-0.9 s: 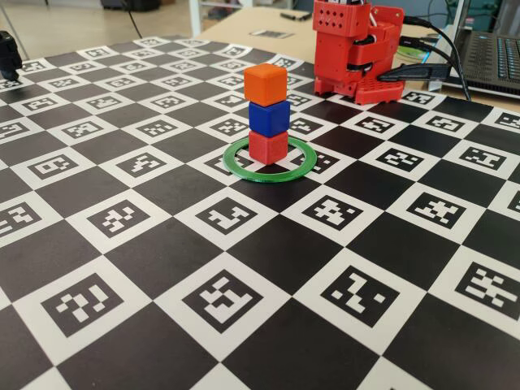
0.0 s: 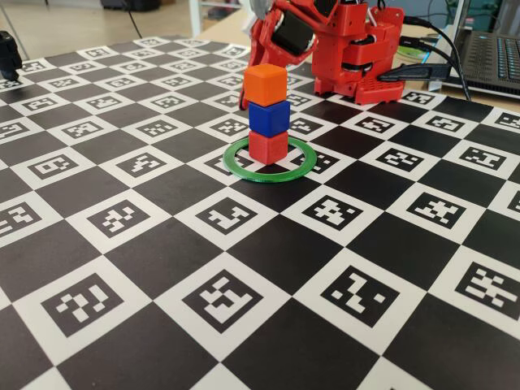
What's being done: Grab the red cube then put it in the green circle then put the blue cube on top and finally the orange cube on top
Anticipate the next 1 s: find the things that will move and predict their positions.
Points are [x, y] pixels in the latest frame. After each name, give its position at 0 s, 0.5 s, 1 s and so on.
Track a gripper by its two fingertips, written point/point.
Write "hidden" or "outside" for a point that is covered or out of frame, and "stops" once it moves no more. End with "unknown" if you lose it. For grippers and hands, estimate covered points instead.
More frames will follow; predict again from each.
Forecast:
red robot gripper: [245, 108]/[241, 109] [283, 115]/[277, 113] [290, 114]/[285, 113]

